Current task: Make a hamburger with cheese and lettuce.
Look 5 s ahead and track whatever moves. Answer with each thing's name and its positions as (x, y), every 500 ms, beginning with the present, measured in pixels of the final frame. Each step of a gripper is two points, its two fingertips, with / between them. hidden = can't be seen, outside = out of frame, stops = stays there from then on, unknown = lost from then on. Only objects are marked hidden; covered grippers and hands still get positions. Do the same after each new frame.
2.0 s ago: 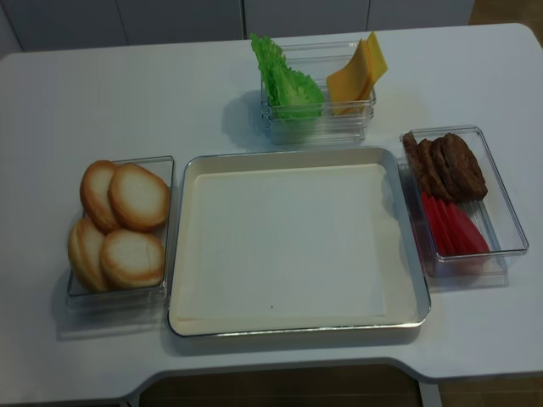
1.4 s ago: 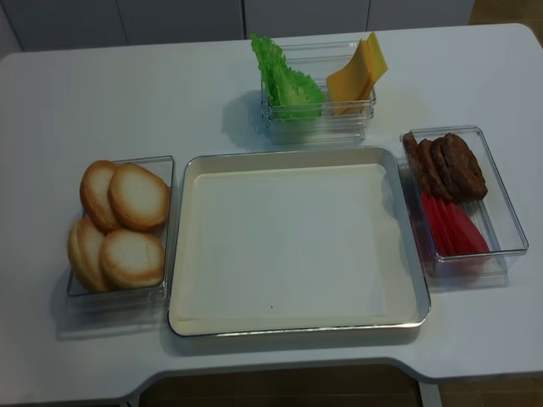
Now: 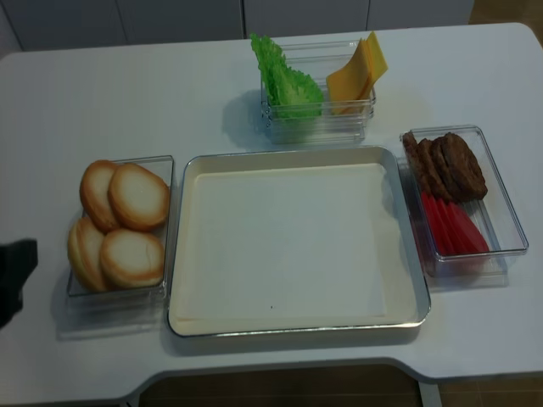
toasted bun half: (104, 197) (104, 197) (104, 197) (104, 197) (104, 197) (104, 197) (104, 198) (104, 198) (104, 198) (104, 196) (102, 181)
black robot gripper: (36, 261)/(19, 305) (76, 173)/(50, 193) (92, 174)/(51, 191) (101, 180)/(63, 196) (105, 180)/(72, 195) (110, 180)/(81, 194) (108, 182)/(86, 193) (103, 185)/(90, 192) (100, 187)/(91, 191) (99, 183)/(90, 187) (96, 167)/(87, 171)

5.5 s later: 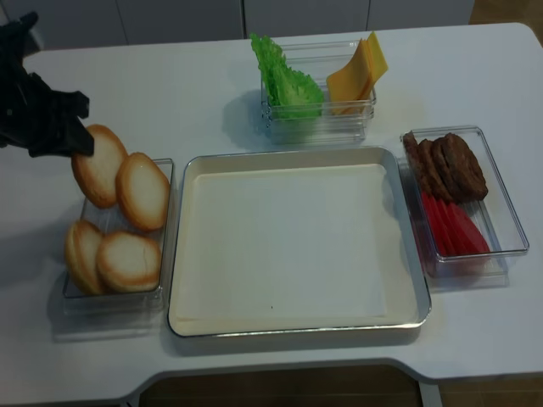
toasted bun half: (100, 166) (91, 144) (100, 117) (173, 114) (256, 131) (283, 152) (293, 174) (303, 196) (303, 206) (297, 217) (291, 228)
toasted bun half: (143, 192) (139, 200) (138, 206) stops
black robot gripper: (92, 149)/(84, 153) (82, 126)/(73, 130) (87, 100)/(78, 104) (160, 96)/(152, 100) (242, 113)/(234, 117) (269, 135)/(261, 140) (280, 158)/(271, 163) (290, 180)/(282, 186) (290, 190)/(283, 196) (285, 202)/(277, 206) (280, 211)/(272, 216)

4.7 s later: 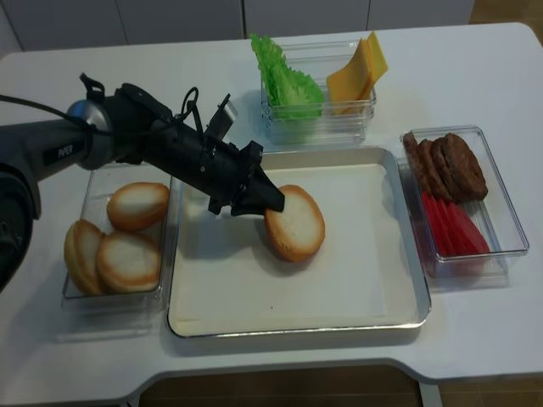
black robot gripper: (283, 207)/(275, 211) (280, 211)/(272, 216) (282, 209)/(270, 218) (287, 198)/(266, 216) (290, 184)/(265, 209) (275, 188)/(246, 208) (218, 182)/(180, 186) (161, 170)/(115, 161) (87, 239)/(47, 257) outside outside

